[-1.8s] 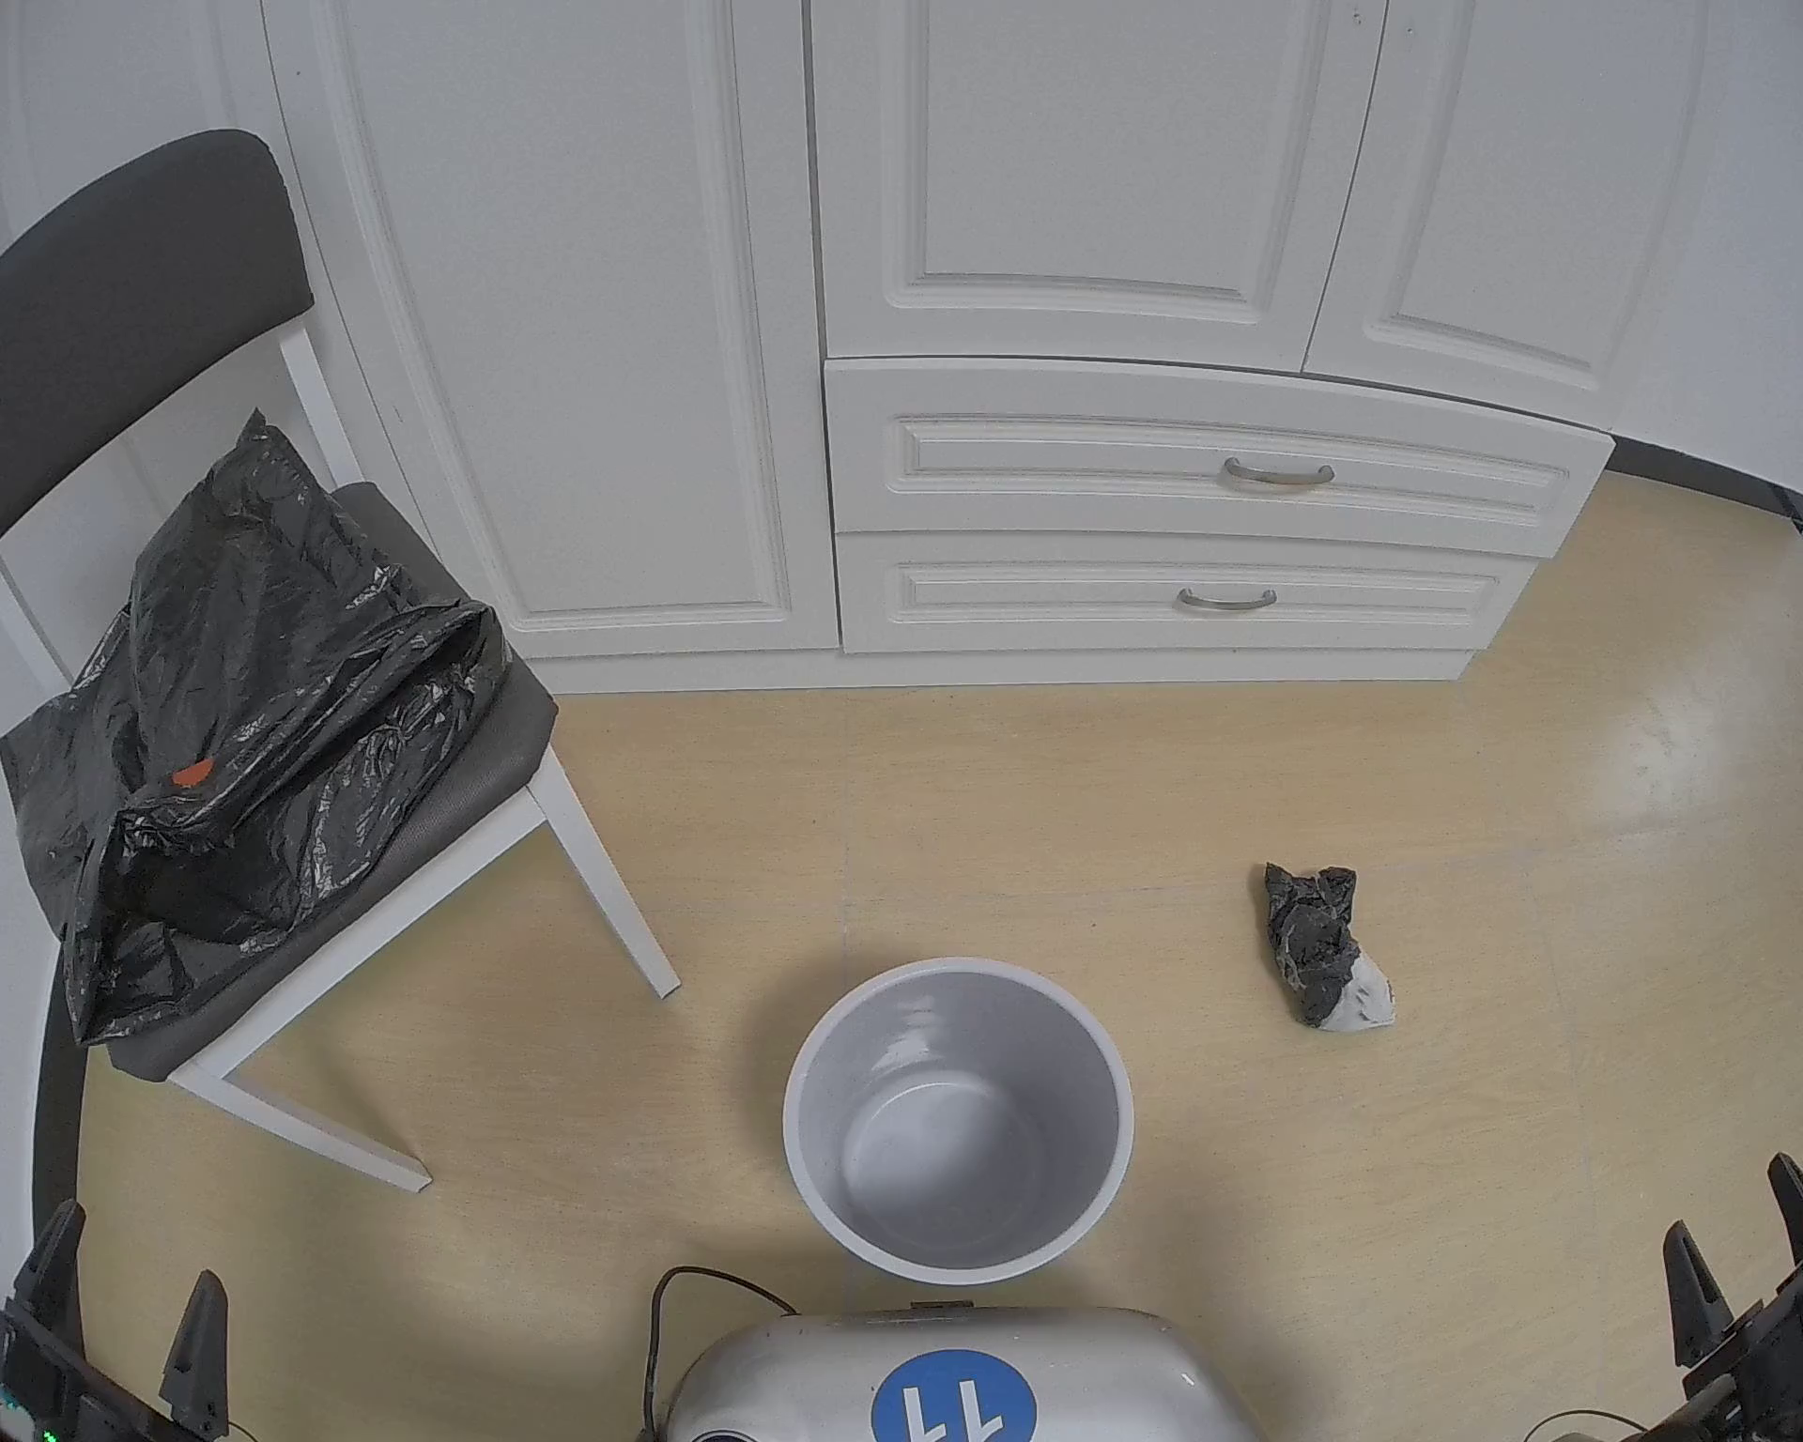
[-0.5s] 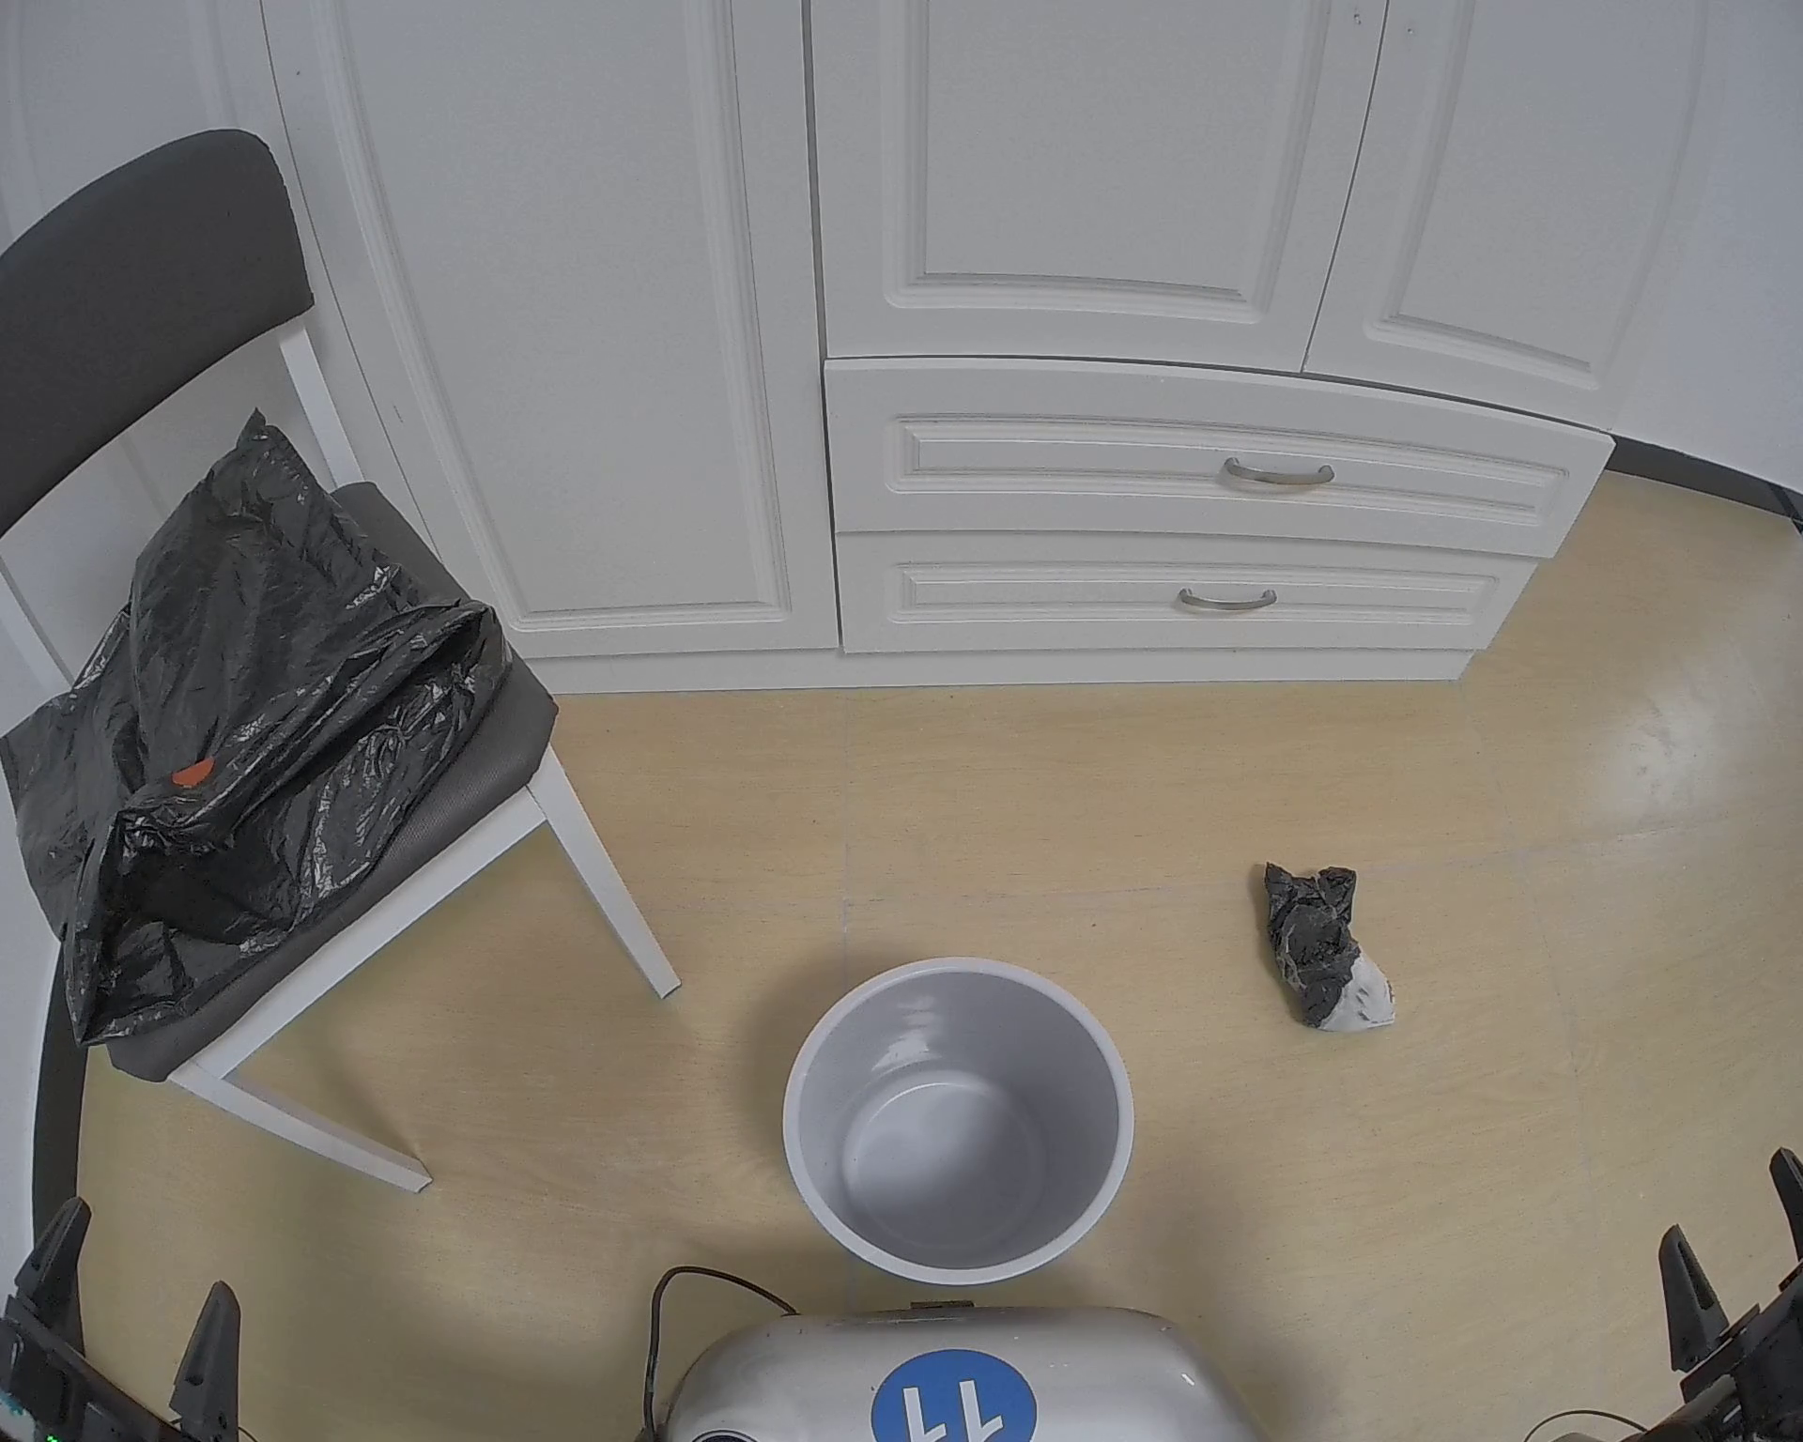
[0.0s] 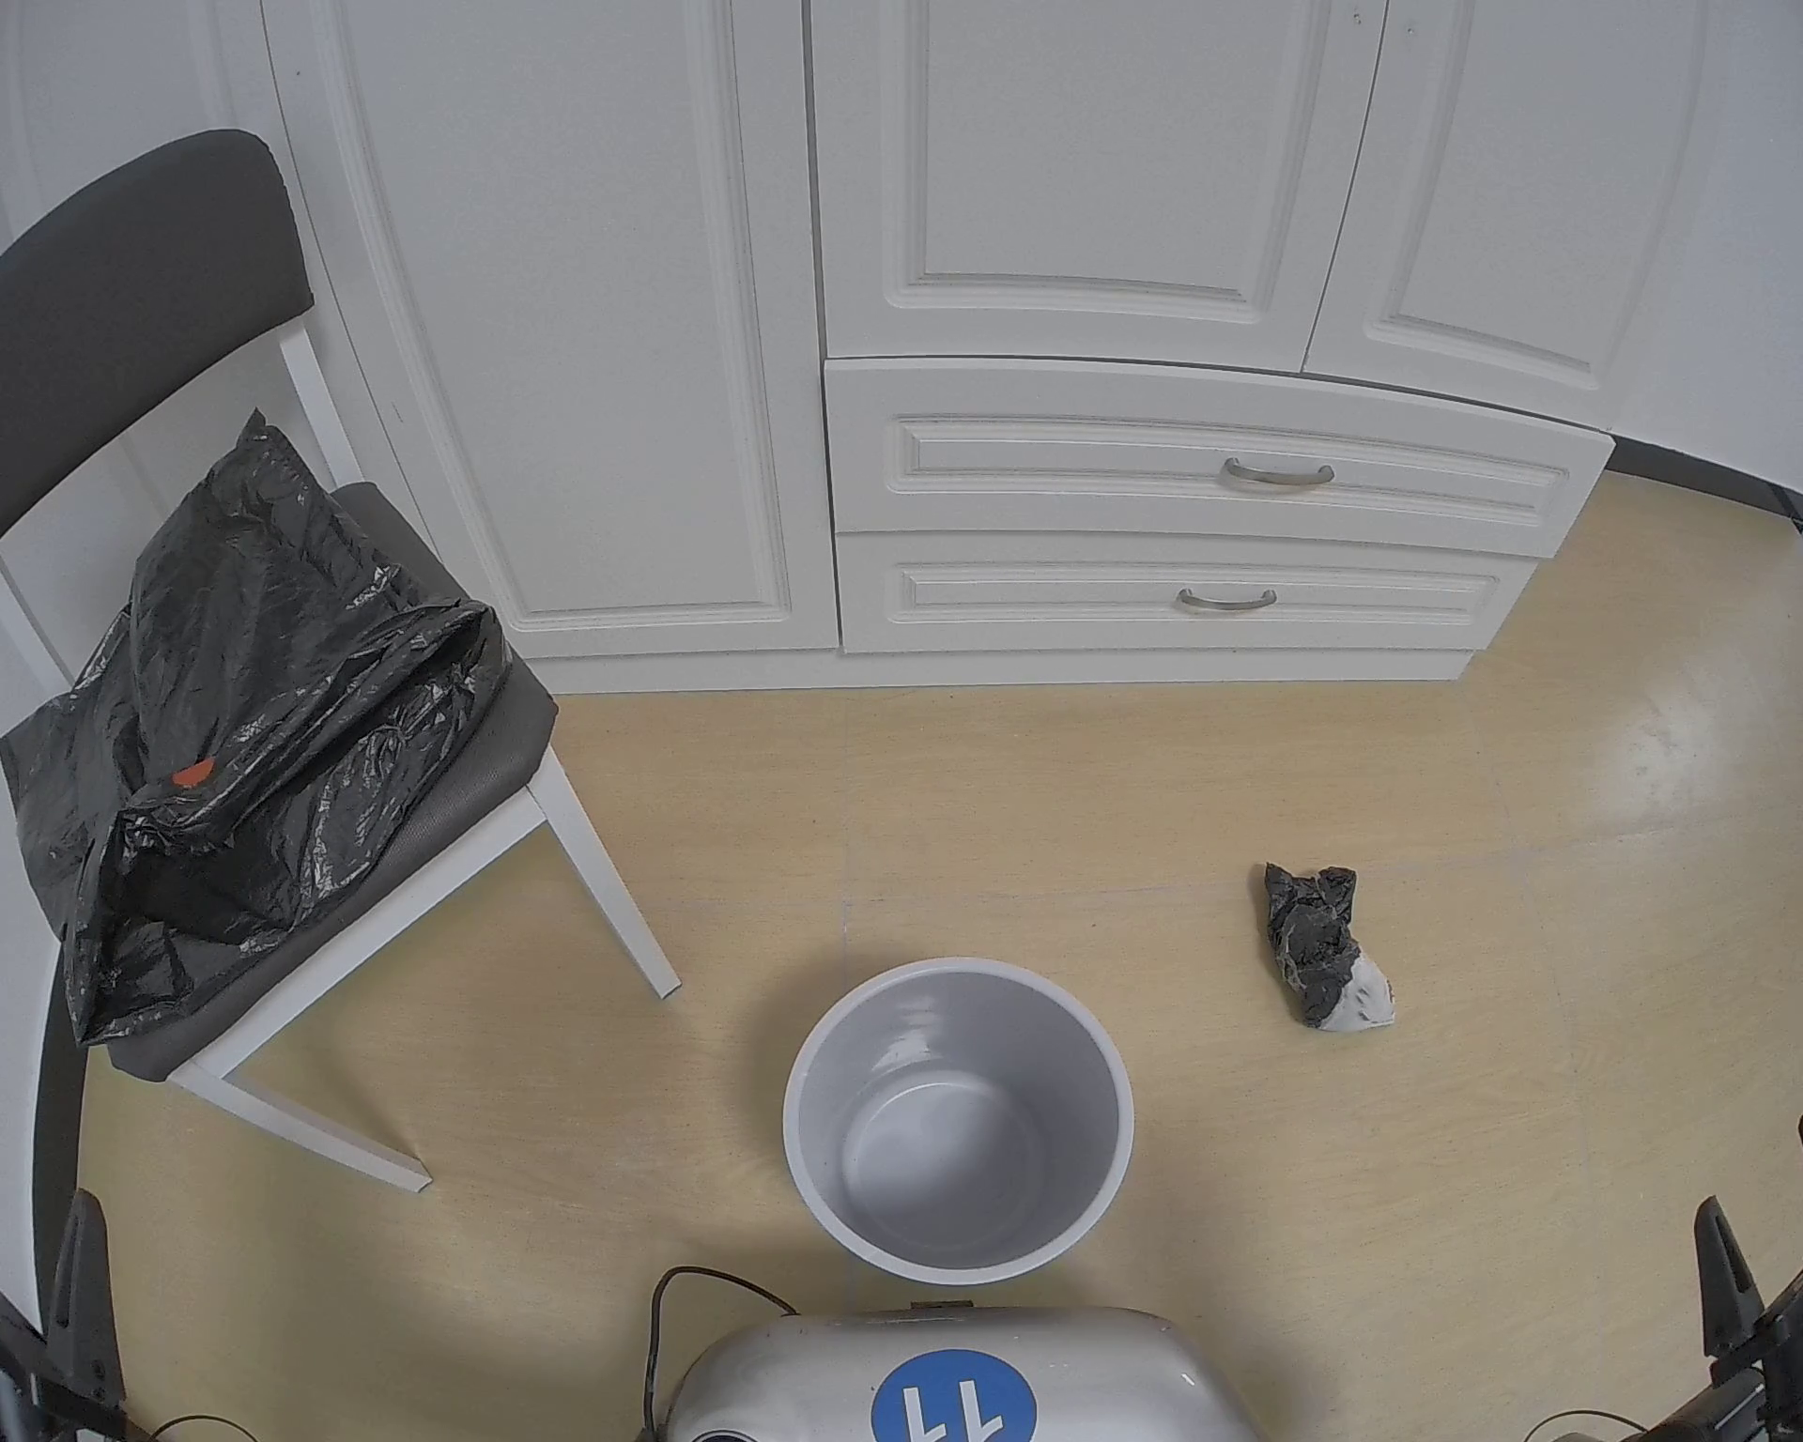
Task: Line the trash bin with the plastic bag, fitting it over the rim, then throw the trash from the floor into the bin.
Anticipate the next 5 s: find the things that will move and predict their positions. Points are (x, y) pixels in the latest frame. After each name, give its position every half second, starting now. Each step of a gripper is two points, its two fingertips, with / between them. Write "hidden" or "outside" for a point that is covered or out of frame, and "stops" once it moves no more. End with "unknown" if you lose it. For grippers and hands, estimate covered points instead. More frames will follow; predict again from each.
robot's left gripper: outside/(86, 1192) outside/(81, 1087) outside/(119, 972) (9, 939)/(129, 980) (8, 925)/(119, 956) (24, 911)/(132, 936) (56, 927)/(93, 935) (70, 926)/(77, 927) (38, 912)/(132, 927) (46, 905)/(130, 917) (71, 900)/(77, 901)
robot's right gripper: (1710, 1203)/outside (1740, 1069)/outside (1705, 866)/(1793, 840) (1671, 826)/(1765, 820) (1629, 790)/(1724, 804) (1646, 766)/(1736, 782) (1659, 753)/(1746, 772) (1664, 747)/(1750, 767) (1678, 739)/(1760, 762) stops

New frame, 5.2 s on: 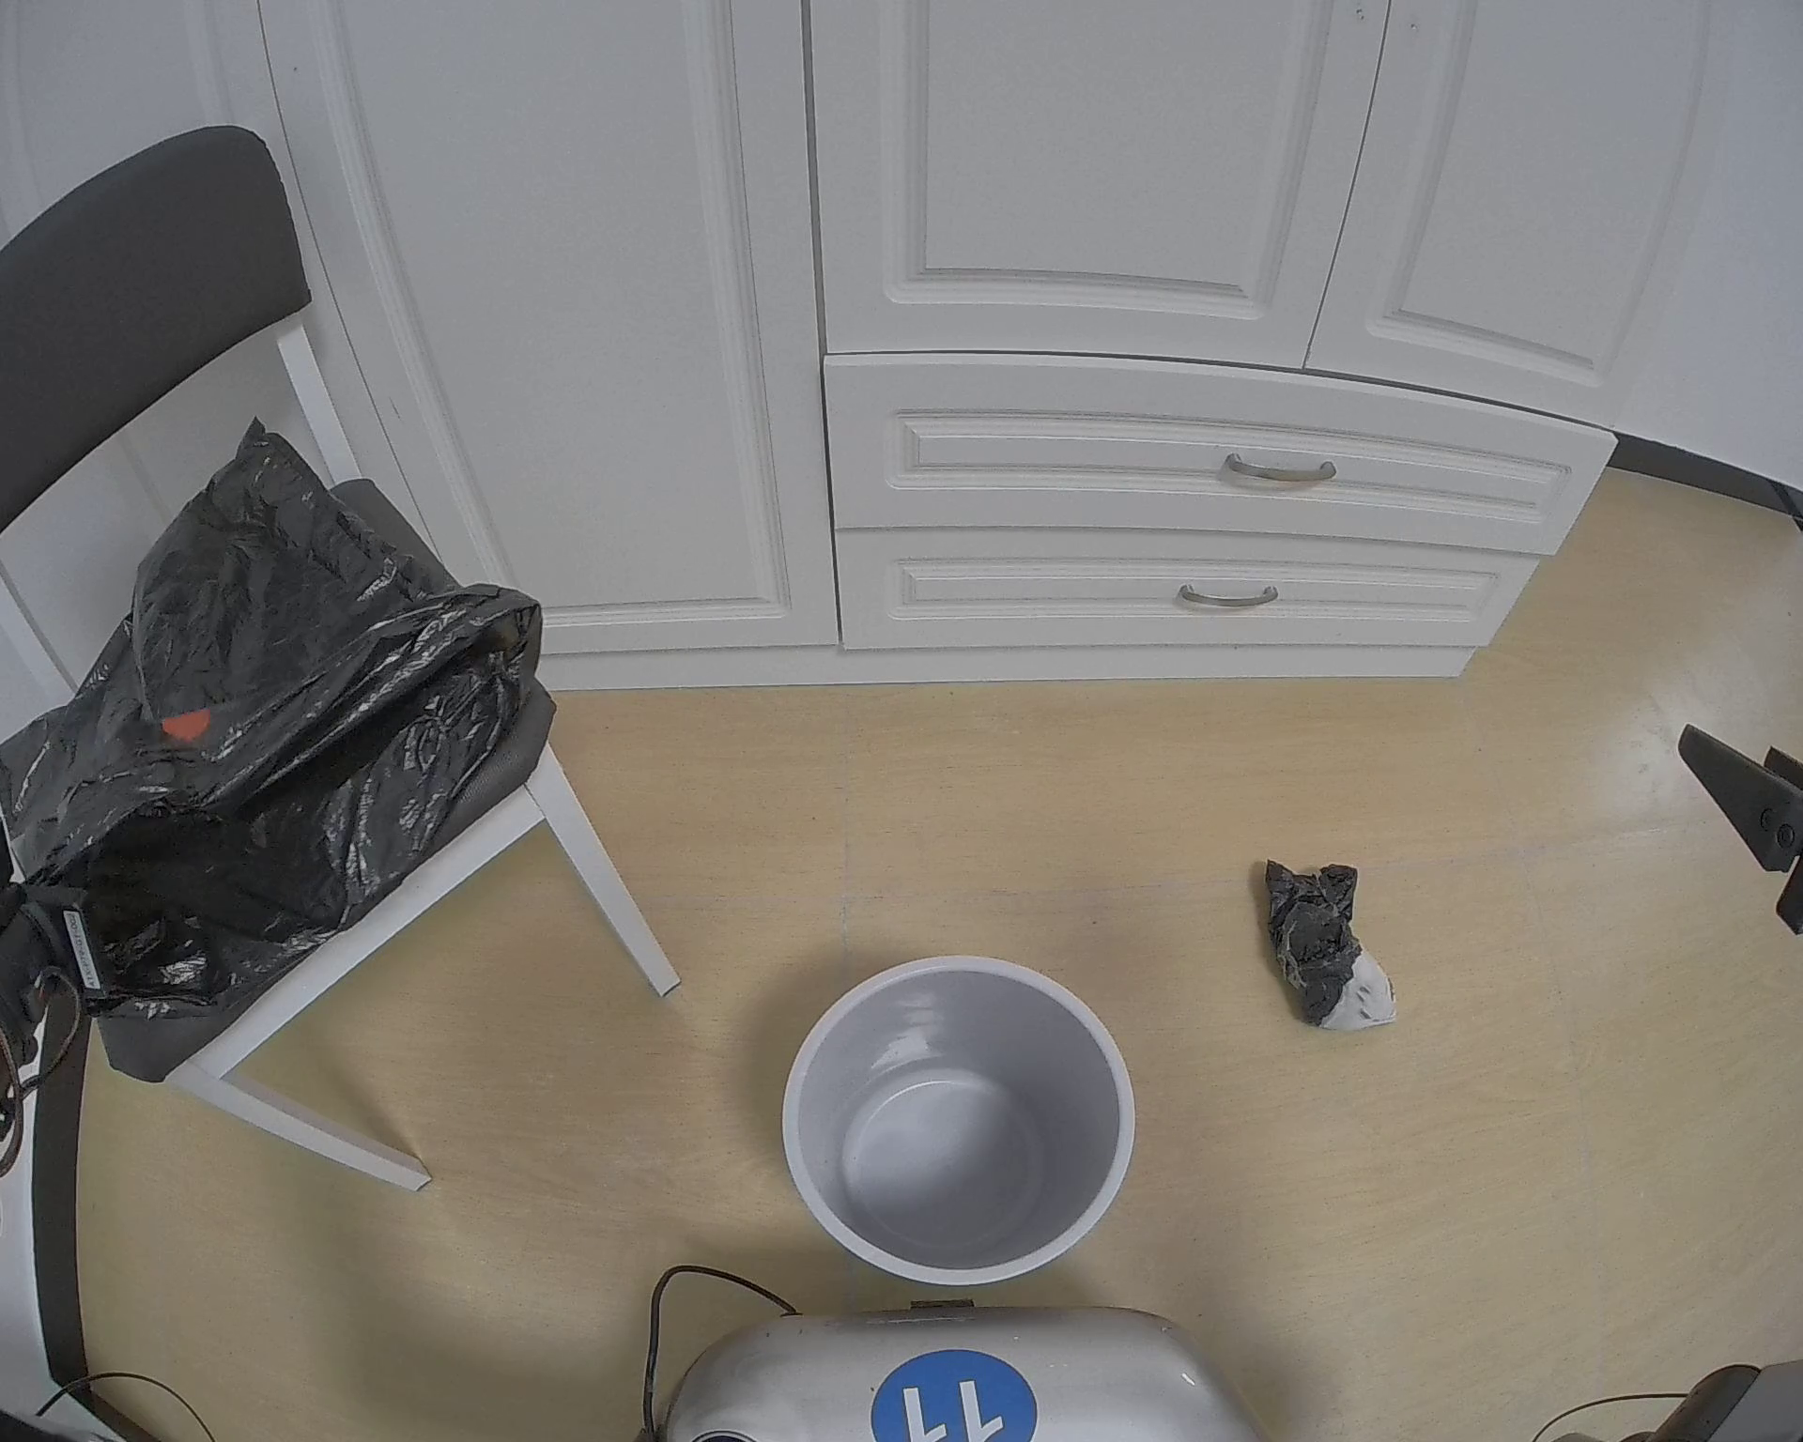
black plastic bag: (262, 730) (361, 732) (431, 806) (458, 794) (485, 782) (459, 797) (454, 825) (434, 837) (442, 777) (451, 718) (431, 739)
robot's left gripper: (69, 862)/(76, 862) (132, 732)/(139, 733) (151, 605)/(156, 606) (160, 539)/(166, 537) (144, 505)/(149, 502) (138, 492)/(143, 489) (135, 493)/(140, 489) (111, 479)/(116, 475) (87, 460)/(91, 456) (58, 446)/(61, 441) (49, 441)/(52, 437)
robot's right gripper: (1691, 737)/(1771, 758) (1651, 705)/(1734, 705) (1340, 790)/(1477, 752) (1050, 1087)/(1227, 995) (943, 1070)/(1132, 1016) (771, 1027)/(975, 1009) (771, 1052)/(973, 1027) (763, 1091)/(956, 1079) (842, 971)/(1023, 986) (917, 813)/(1079, 870) (860, 850)/(1011, 920)

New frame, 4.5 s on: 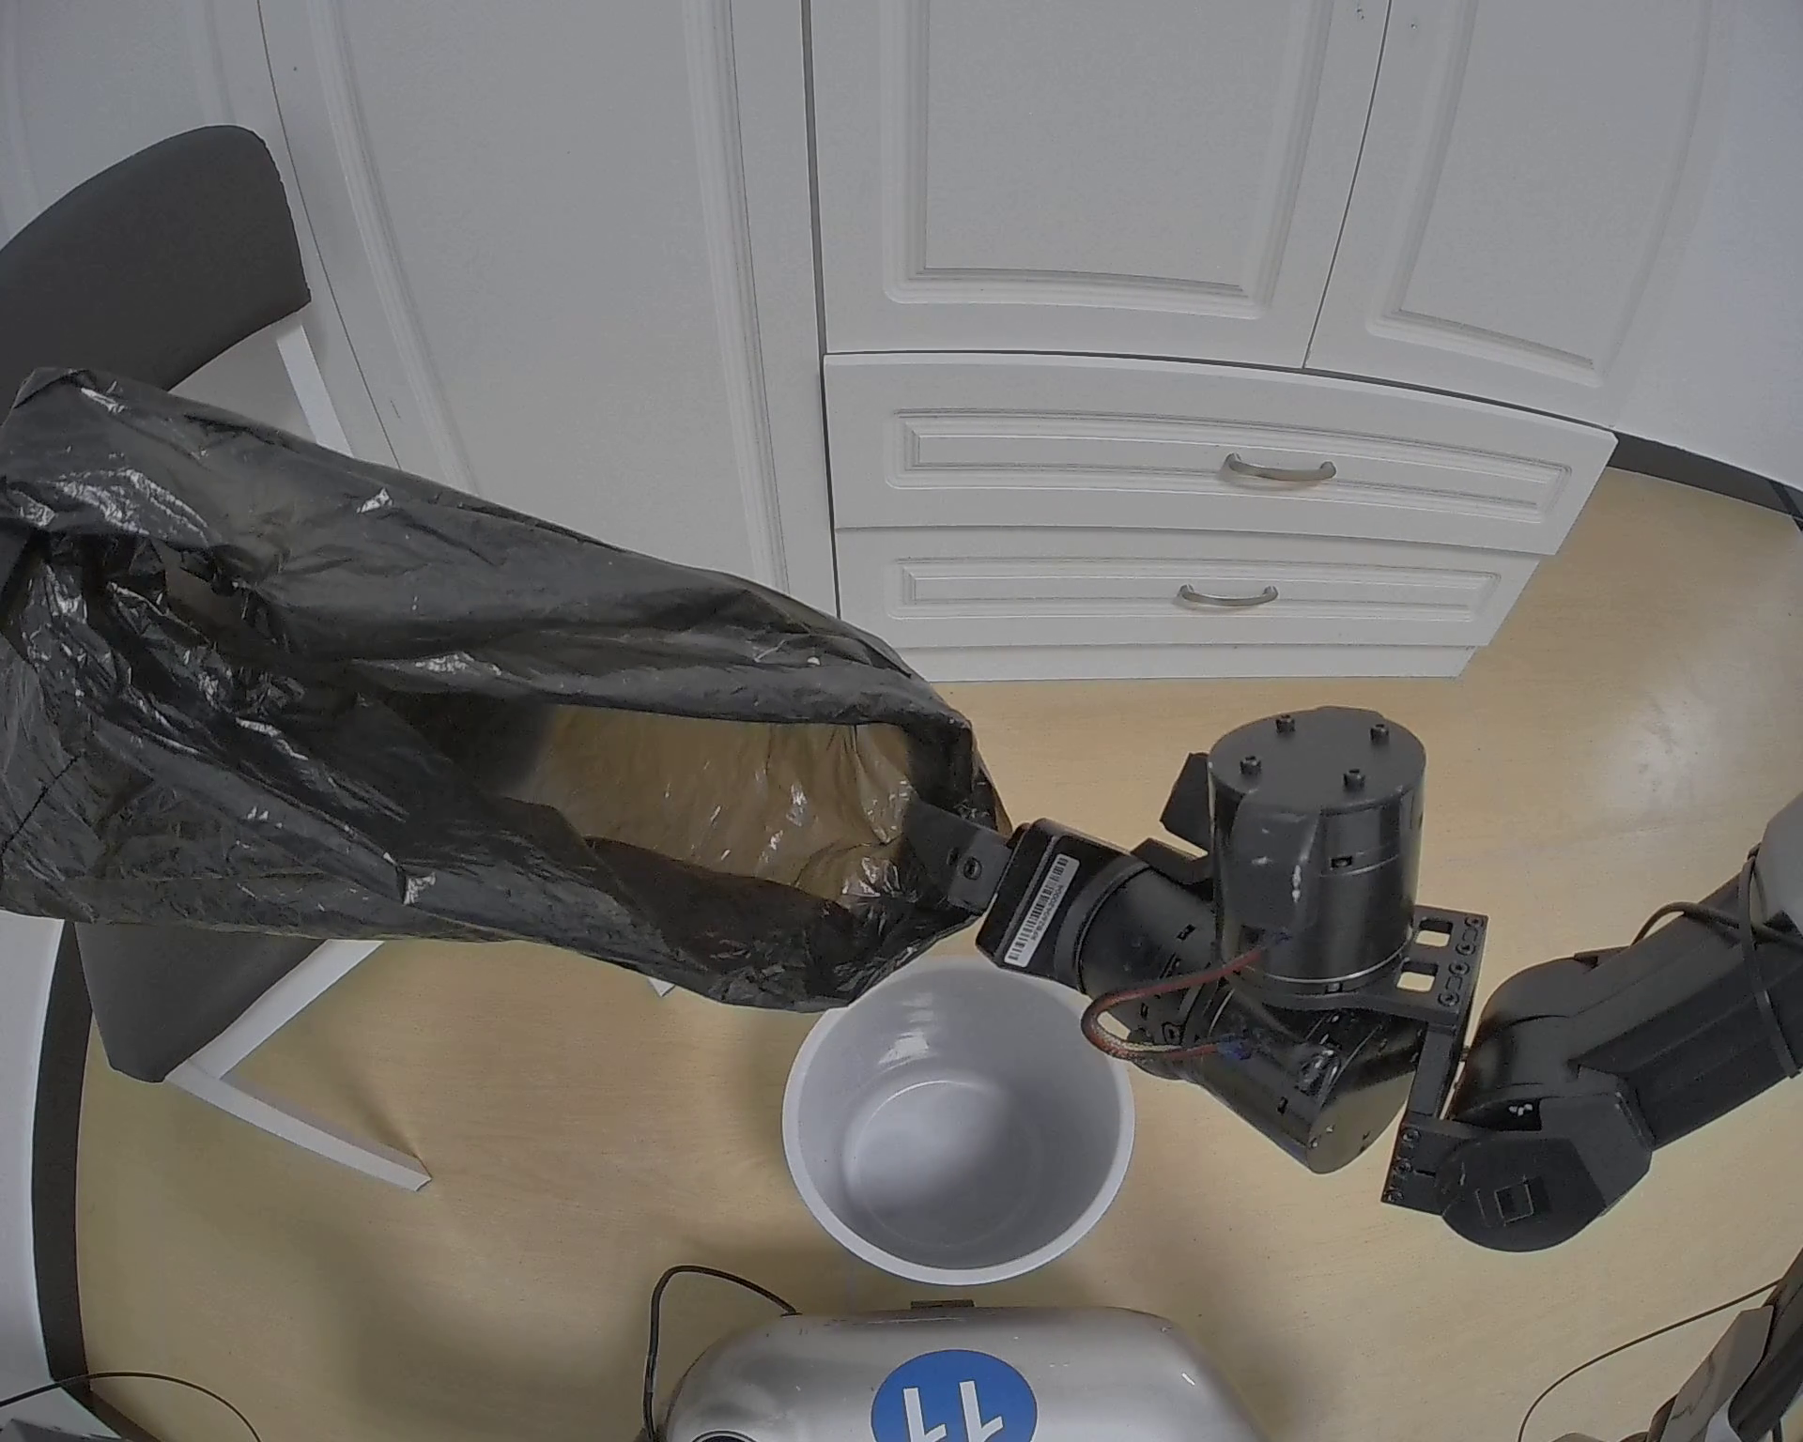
black plastic bag: (451, 718) (431, 739) (412, 759) (404, 777) (566, 816) (854, 870) (1020, 949) (1000, 1079) (943, 1070) (885, 1061) (799, 1092)
robot's left gripper: (58, 446)/(61, 441) (49, 441)/(52, 437) (55, 444)/(58, 440) (62, 454)/(65, 450) (175, 673)/(181, 674) (296, 918)/(303, 924) (426, 954)/(434, 960) (542, 838)/(551, 842) (813, 859)/(825, 864) (865, 945)/(877, 950) (851, 1019)/(863, 1026)
robot's right gripper: (917, 813)/(1079, 870) (860, 850)/(1011, 920) (822, 865)/(969, 939) (880, 908)/(888, 911) (992, 782)/(1000, 785) (1403, 809)/(1410, 808) (1550, 990)/(1556, 983) (1498, 1011)/(1503, 1004) (1285, 1053)/(1291, 1044) (1020, 1088)/(1029, 1082) (943, 1206)/(952, 1201)

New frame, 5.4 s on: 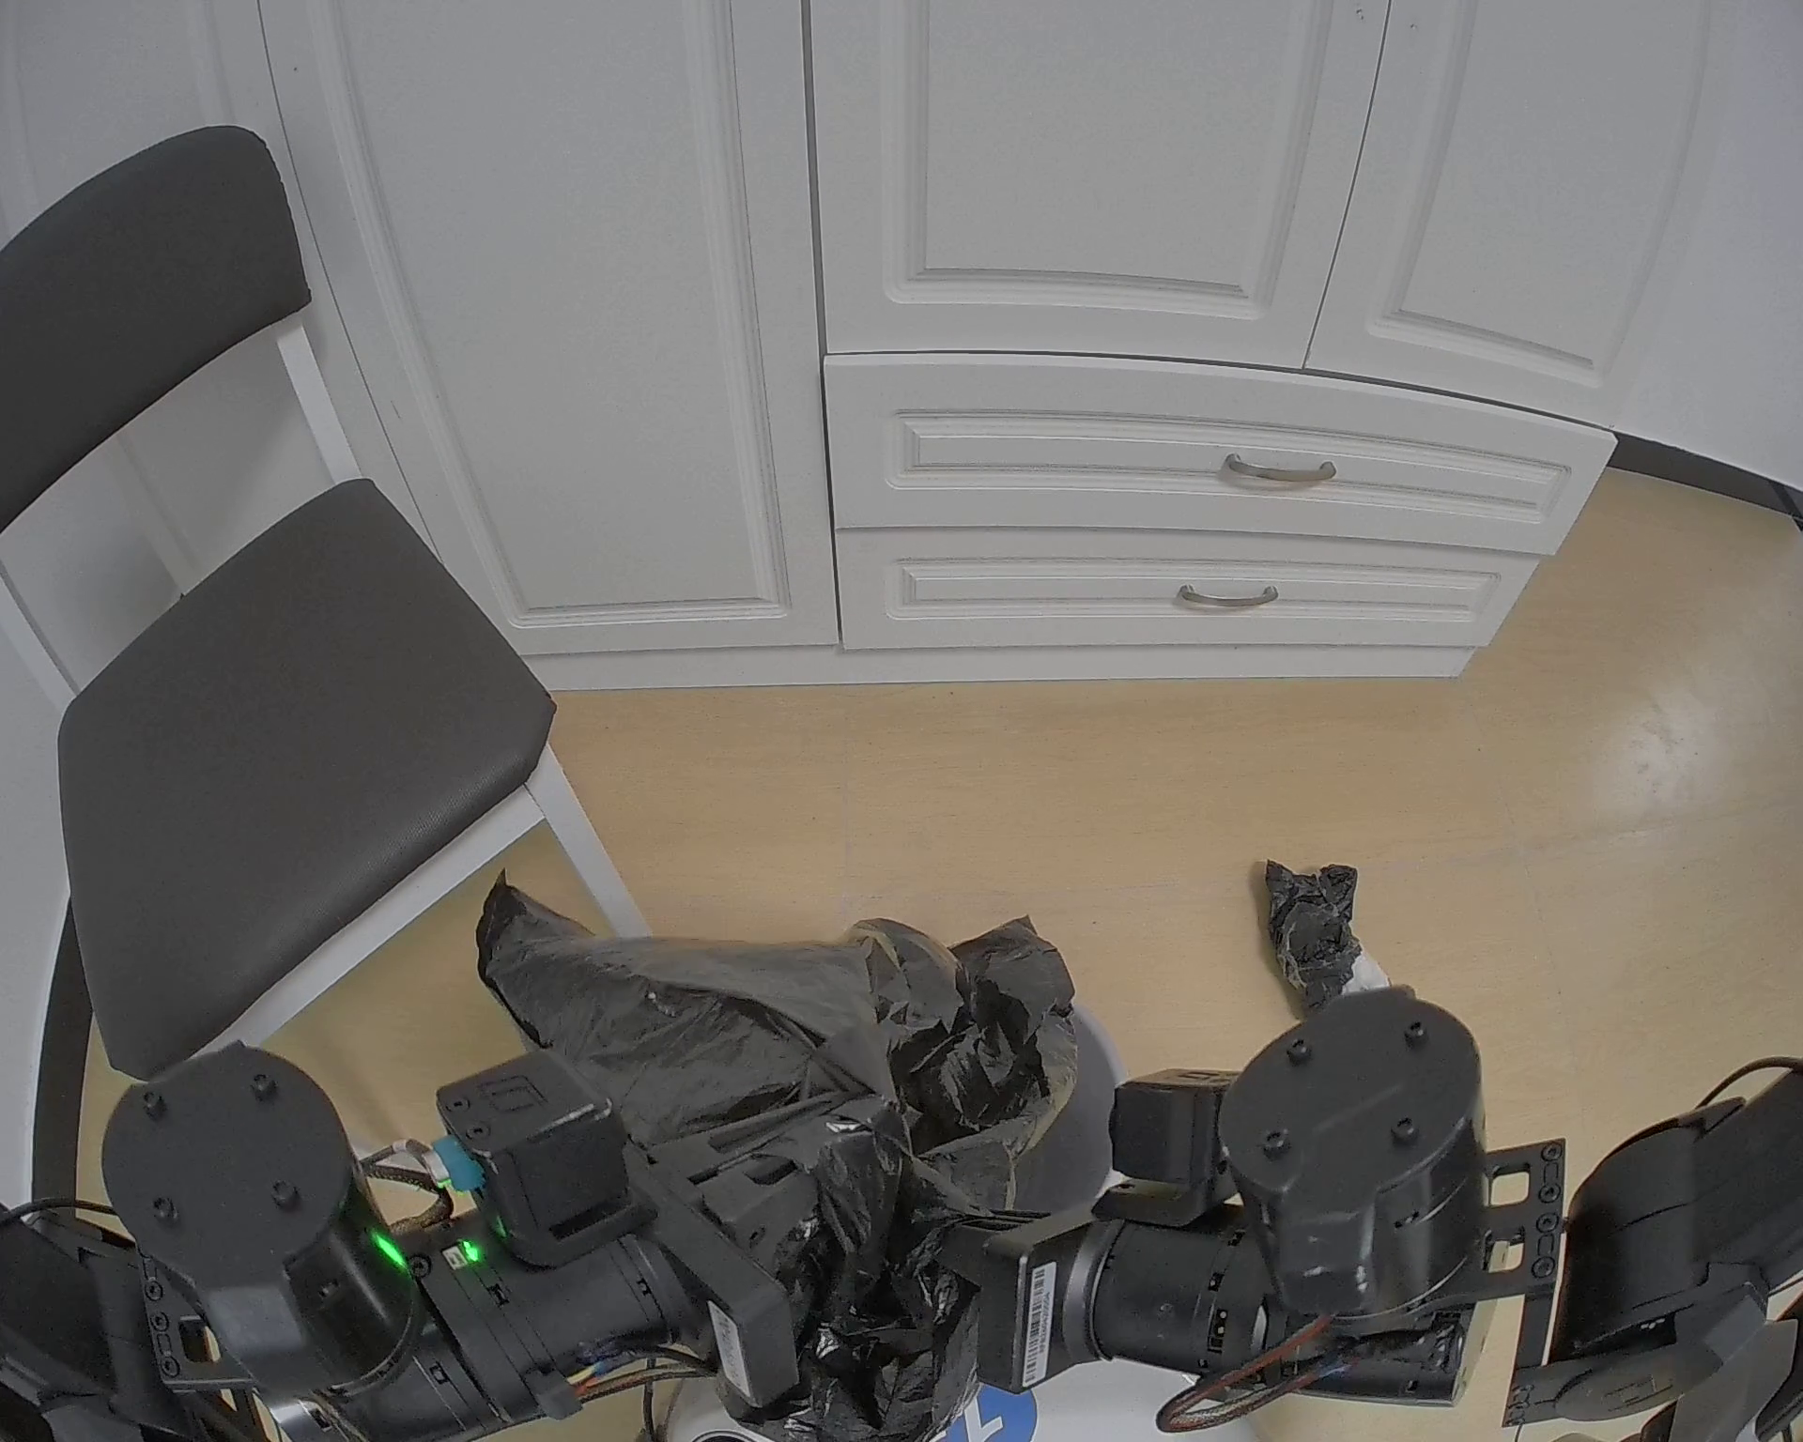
black plastic bag: (806, 1144) (783, 1183) (777, 1173) (819, 1164) (931, 1150) (1004, 1149) (997, 1159) (945, 1189) (927, 1190) (917, 1185) (913, 1181)
robot's left gripper: (855, 1111)/(866, 1119) (744, 1162)/(756, 1171) (725, 1130)/(736, 1139) (841, 1071)/(853, 1077) (1078, 1061)/(1090, 1064) (1129, 965)/(1139, 965) (992, 955)/(1001, 955) (923, 1023)/(931, 1024) (916, 1027)/(924, 1028) (899, 1009)/(907, 1009) (892, 1003)/(900, 1004)
robot's right gripper: (915, 1229)/(924, 1226) (875, 1305)/(884, 1302) (869, 1331)/(879, 1327) (991, 1180)/(1000, 1178) (1130, 1125)/(1137, 1123) (1221, 1085)/(1227, 1083) (1165, 1067)/(1172, 1064) (1071, 1123)/(1078, 1120) (1020, 1162)/(1089, 1133) (970, 1176)/(1101, 1130) (945, 1244)/(1077, 1184)

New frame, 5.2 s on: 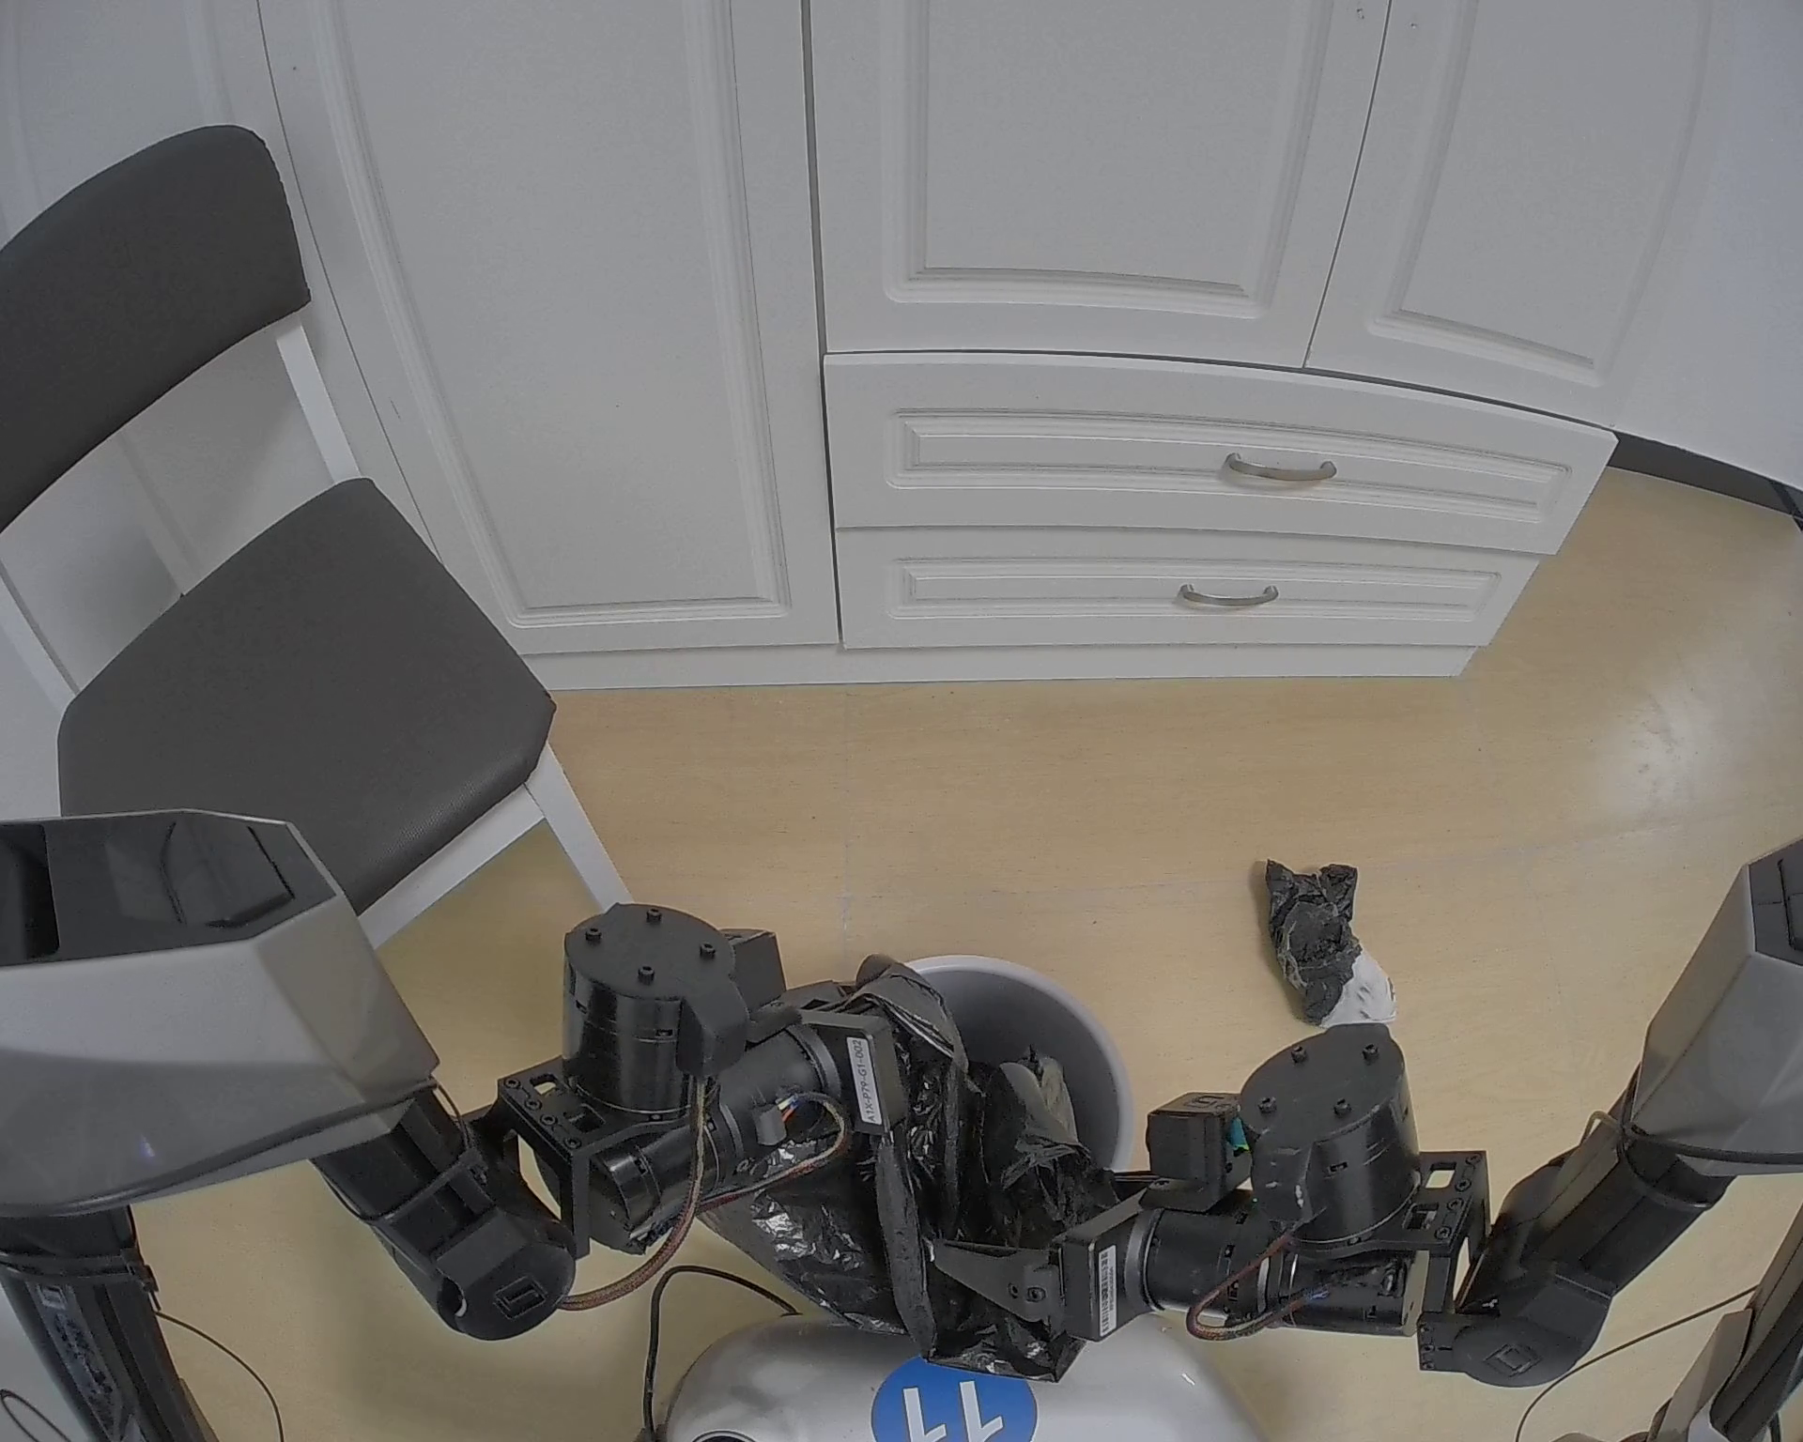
black plastic bag: (913, 1180) (910, 1177) (904, 1169) (902, 1156) (892, 1138) (885, 1123) (880, 1111) (882, 1105) (896, 1095) (917, 1081) (944, 1065)
robot's left gripper: (889, 998)/(897, 999) (893, 998)/(901, 999) (899, 1000)/(908, 1001) (902, 1000)/(911, 1000) (882, 1013)/(924, 1018) (790, 1022)/(952, 1068) (740, 1019)/(907, 1073) (690, 1029)/(858, 1084) (639, 1093)/(654, 1097) (648, 1176)/(656, 1179) (749, 1089)/(756, 1090)
robot's right gripper: (943, 1250)/(1075, 1187) (893, 1211)/(1038, 1167) (852, 1202)/(1002, 1168) (880, 1189)/(961, 1173) (930, 1162)/(938, 1161) (947, 1147)/(954, 1146) (976, 1146)/(983, 1145) (991, 1141)/(999, 1140) (1020, 1118)/(1029, 1116) (1036, 1096)/(1043, 1094) (1054, 1083)/(1062, 1081)

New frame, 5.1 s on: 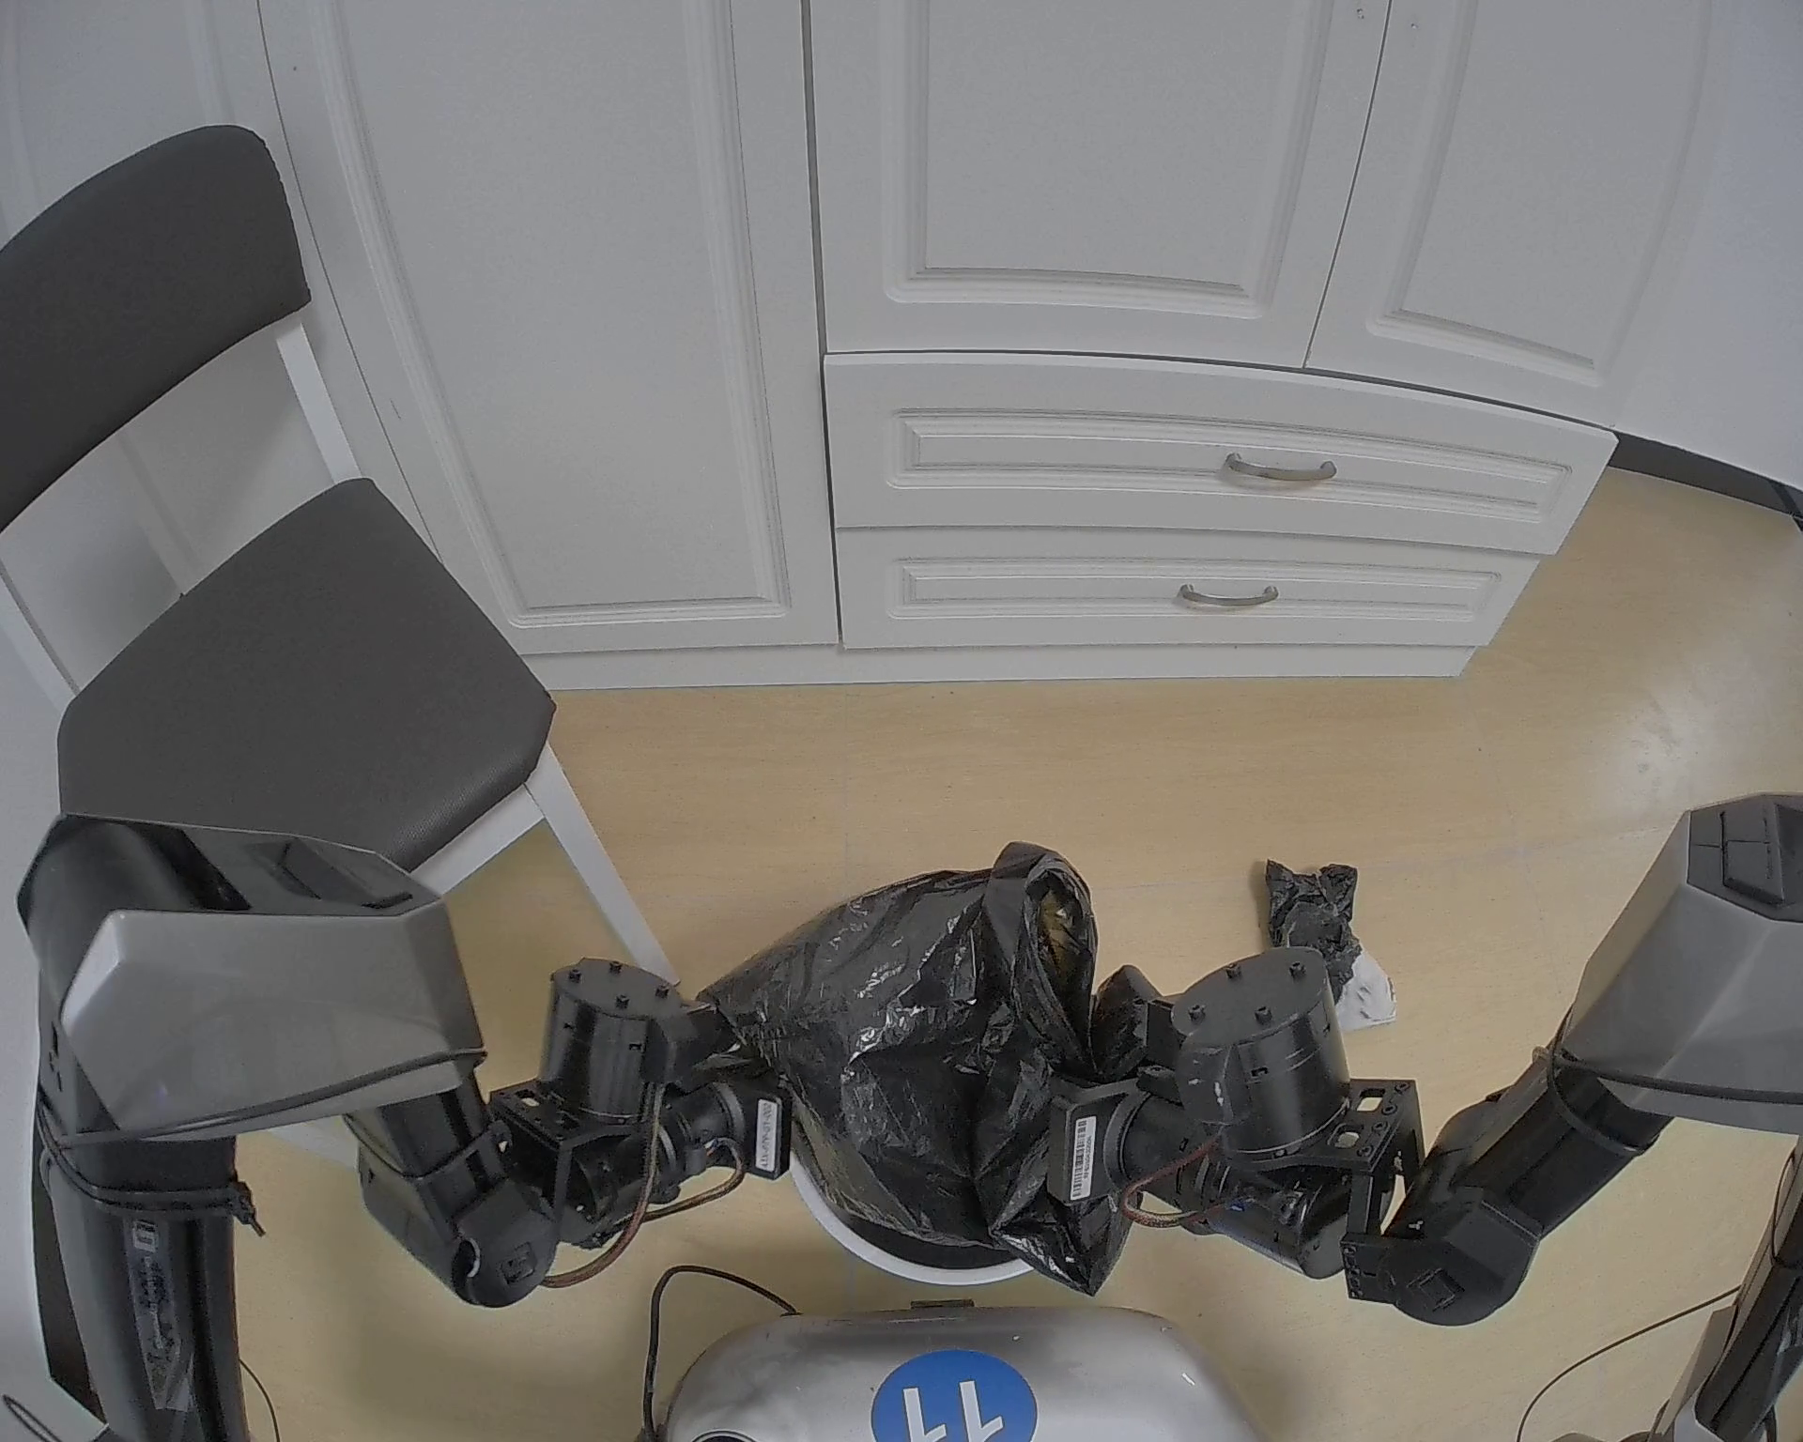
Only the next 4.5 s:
black plastic bag: (949, 1062) (983, 1065) (1014, 1069) (1009, 1072) (1004, 1079) (1002, 1086) (1001, 1105) (989, 1130) (955, 1138) (938, 1144)
robot's left gripper: (768, 1068)/(776, 1070) (886, 1067)/(893, 1069) (976, 1123)/(984, 1125) (935, 1081)/(942, 1082) (910, 1134)/(917, 1136) (826, 1097)/(834, 1099) (867, 1040)/(875, 1042) (897, 1109)/(904, 1110) (822, 1131)/(830, 1133) (753, 1124)/(761, 1126)
robot's right gripper: (1059, 1082)/(1066, 1080) (1079, 1074)/(1087, 1072) (1085, 1077)/(1092, 1075) (1079, 1076)/(1086, 1074) (1070, 1097)/(1077, 1095) (1074, 1098)/(1082, 1096) (1065, 1111)/(1073, 1108) (1052, 1139)/(1059, 1136) (1000, 1139)/(1008, 1137) (971, 1157)/(978, 1155)

